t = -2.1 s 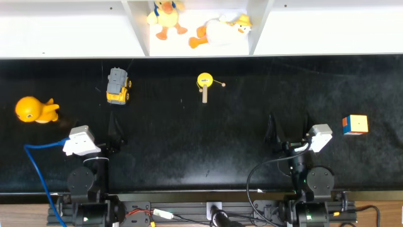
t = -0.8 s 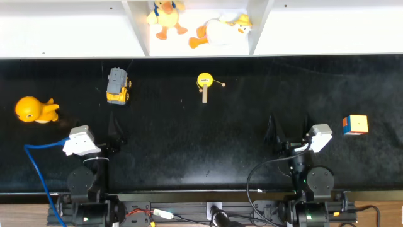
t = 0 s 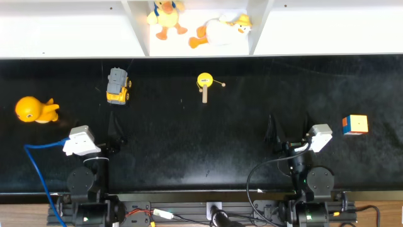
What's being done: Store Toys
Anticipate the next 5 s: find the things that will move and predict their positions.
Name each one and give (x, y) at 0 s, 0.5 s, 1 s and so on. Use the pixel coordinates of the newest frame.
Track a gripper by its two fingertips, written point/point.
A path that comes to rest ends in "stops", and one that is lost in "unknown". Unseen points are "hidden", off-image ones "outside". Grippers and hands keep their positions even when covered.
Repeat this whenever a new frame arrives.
orange dinosaur toy: (37, 110) (37, 110) (37, 110) (37, 110) (37, 110) (36, 110) (36, 110) (35, 110) (40, 76) (45, 34) (51, 32)
robot's left gripper: (81, 119)/(113, 112) (79, 118)/(111, 111) (65, 126)/(99, 115) (13, 129)/(52, 106) outside/(25, 123) (7, 126)/(42, 111) (15, 120)/(46, 108) (25, 113)/(36, 109) (26, 99)/(32, 97) (37, 34)/(42, 34) (46, 32)/(50, 31)

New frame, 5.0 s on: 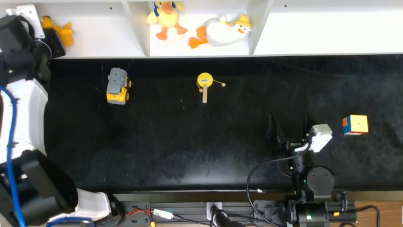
yellow and grey toy truck: (118, 86) (118, 86) (118, 86) (118, 86) (118, 86) (118, 86) (118, 86) (118, 86) (118, 86) (117, 86) (112, 77)
robot's left gripper: (46, 32)/(50, 31) (46, 28)/(49, 27) (36, 27)/(59, 21) (32, 31)/(65, 22) (28, 34)/(61, 25) (27, 49)/(63, 39) (63, 73)/(97, 70) (97, 85)/(128, 86) (105, 84)/(129, 85) (110, 84)/(126, 84) (110, 85)/(126, 85)

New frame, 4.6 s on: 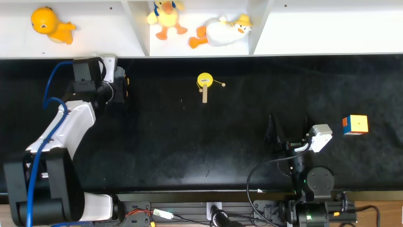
yellow and grey toy truck: (117, 86) (111, 75) (105, 64) (105, 48) (107, 39) (107, 36) stops
robot's left gripper: (110, 83)/(126, 83) (109, 87)/(126, 87) (95, 65)/(114, 66) (97, 44)/(115, 44) (99, 37)/(117, 37) (99, 31)/(117, 32) (94, 30)/(121, 31) (93, 34)/(124, 36) (85, 53)/(119, 54) (70, 96)/(110, 97) (75, 113)/(114, 113)

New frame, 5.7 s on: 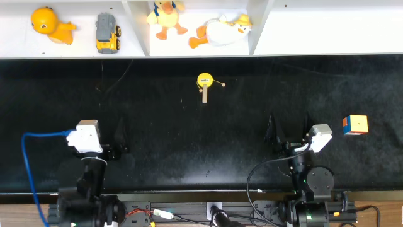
robot's right gripper: (270, 113)/(300, 111) (270, 114)/(300, 111) (270, 114)/(300, 111) (270, 113)/(300, 111) (270, 114)/(300, 111) (270, 113)/(300, 111) (270, 113)/(300, 111) (262, 118)/(289, 110) (254, 107)/(283, 102) (226, 82)/(255, 70) (192, 101)/(216, 87)

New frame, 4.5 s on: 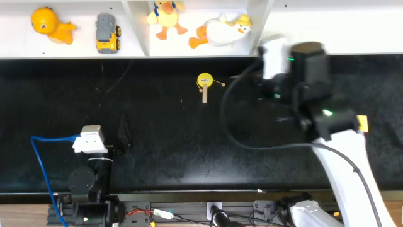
yellow rattle drum: (205, 84) (205, 84) (205, 84) (205, 84) (205, 84) (205, 84) (206, 85) (207, 83) (218, 83) (254, 78) (284, 60)
robot's right gripper: (226, 82)/(255, 70) (192, 101)/(216, 87) (185, 94)/(211, 89) (187, 91)/(212, 89) (193, 95)/(209, 94) (197, 96)/(206, 95) (204, 98)/(205, 98) (207, 101)/(208, 101) (212, 102)/(212, 102) (254, 106)/(254, 106) (294, 72)/(294, 72)

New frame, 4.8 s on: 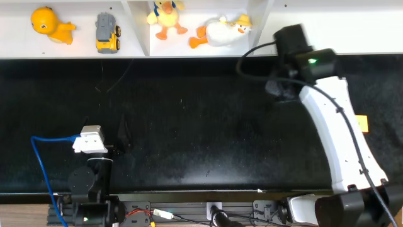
yellow rattle drum: (283, 66) (284, 51) (285, 37) (283, 26) (277, 25) stops
robot's right gripper: (282, 88)/(282, 88) (303, 59)/(303, 59) (291, 48)/(291, 48) (284, 38)/(286, 37) (274, 40)/(296, 38) (278, 53)/(311, 59) (297, 87)/(325, 111) (365, 105)/(375, 140) (365, 105)/(374, 138) (359, 105)/(367, 136) (355, 107)/(362, 136)

